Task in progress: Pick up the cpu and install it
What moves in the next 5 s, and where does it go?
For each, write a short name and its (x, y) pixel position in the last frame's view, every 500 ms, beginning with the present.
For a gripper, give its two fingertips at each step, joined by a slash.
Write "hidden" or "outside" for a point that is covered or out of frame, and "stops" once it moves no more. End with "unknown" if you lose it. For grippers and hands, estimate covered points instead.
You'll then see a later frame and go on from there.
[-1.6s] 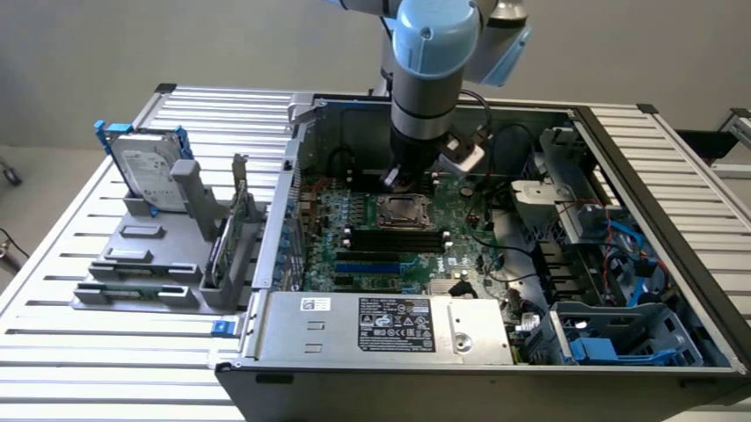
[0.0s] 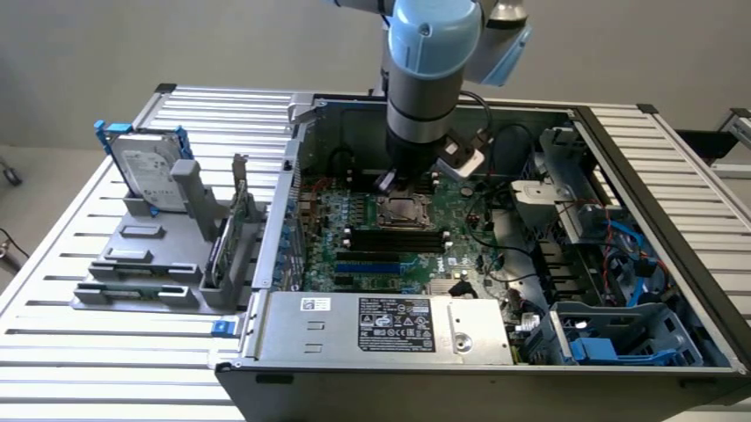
gripper: (407, 192)/(408, 191) (406, 194)/(406, 194) (404, 196)/(405, 196) (403, 197)/(403, 196) (403, 195)/(403, 194) (401, 197)/(401, 197) (397, 200)/(397, 199) (393, 202)/(393, 202) (391, 204)/(391, 203) stops

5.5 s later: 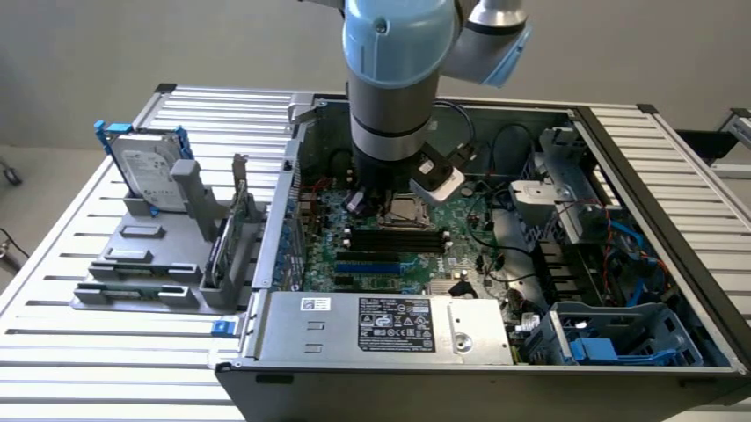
gripper: (384, 210)/(384, 209) (380, 213)/(381, 212) (378, 212)/(379, 212) (377, 213)/(377, 213) (376, 215)/(377, 215) (376, 217)/(376, 217) (375, 219)/(375, 219) stops

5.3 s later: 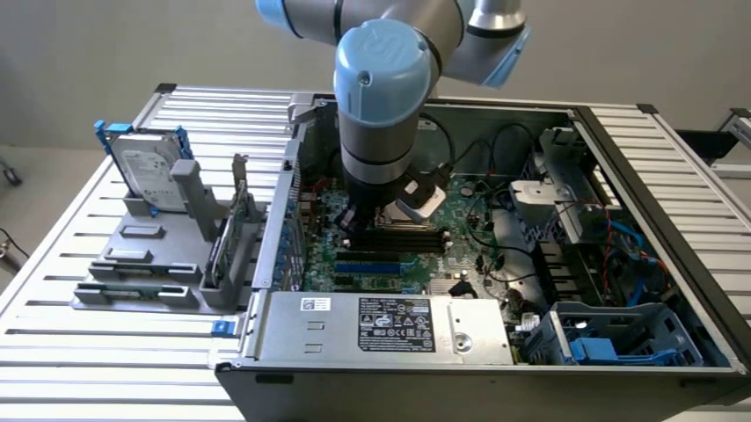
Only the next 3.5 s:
gripper: (373, 222)/(373, 222) (373, 223)/(373, 223) (373, 224)/(373, 223) (372, 225)/(372, 225) (372, 223)/(372, 223) (372, 213)/(372, 212) (371, 205)/(371, 205) (369, 202)/(369, 202)

